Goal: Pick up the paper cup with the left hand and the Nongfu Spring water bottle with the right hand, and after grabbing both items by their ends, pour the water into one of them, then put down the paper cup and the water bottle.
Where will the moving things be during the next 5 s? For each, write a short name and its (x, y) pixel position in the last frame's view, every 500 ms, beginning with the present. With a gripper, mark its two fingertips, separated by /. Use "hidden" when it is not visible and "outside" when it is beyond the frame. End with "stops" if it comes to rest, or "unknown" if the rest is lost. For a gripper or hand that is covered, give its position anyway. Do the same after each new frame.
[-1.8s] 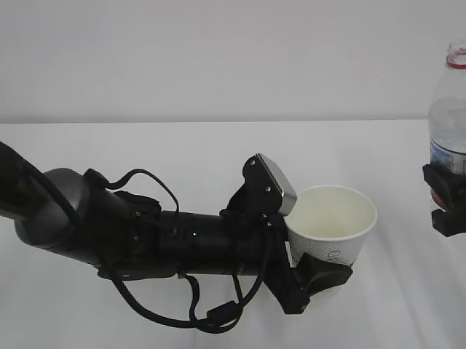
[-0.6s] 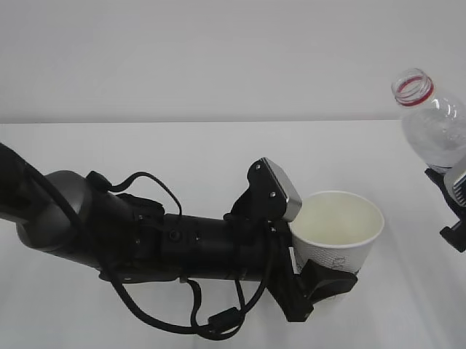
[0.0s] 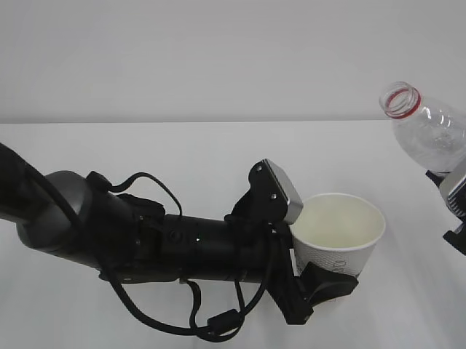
white paper cup: (336, 246) (336, 247) (339, 239) (341, 235) stops
clear plastic water bottle with red neck ring: (447, 153) (447, 153) (446, 152) (444, 154) (443, 156) (443, 155) (442, 156) (441, 157) (440, 159) (439, 159) (439, 153)
robot's left gripper: (320, 238)/(344, 273) (321, 238)/(344, 274) (324, 226)/(348, 260) (324, 226)/(348, 260) (324, 226)/(348, 260) (322, 224)/(347, 256) stops
robot's right gripper: (435, 173)/(463, 144) (435, 173)/(463, 143) (436, 167)/(464, 137) (438, 168)/(462, 135) (446, 167)/outside (449, 168)/outside (450, 168)/outside (451, 168)/outside (451, 168)/outside (452, 168)/(465, 133) (455, 155)/outside

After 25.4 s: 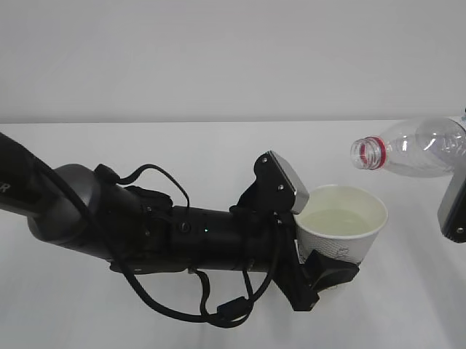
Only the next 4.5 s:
clear plastic water bottle with red neck ring: (441, 146) (446, 139) (454, 130) (463, 120) (465, 119) (464, 128) (463, 137) (464, 142) (461, 137) (458, 145)
robot's right gripper: (458, 148)/outside (458, 145)/outside (454, 144)/outside (450, 140)/outside (448, 136)/outside (449, 132)/outside (449, 129)/outside (457, 128)/outside (444, 136)/outside (429, 160)/(463, 157)

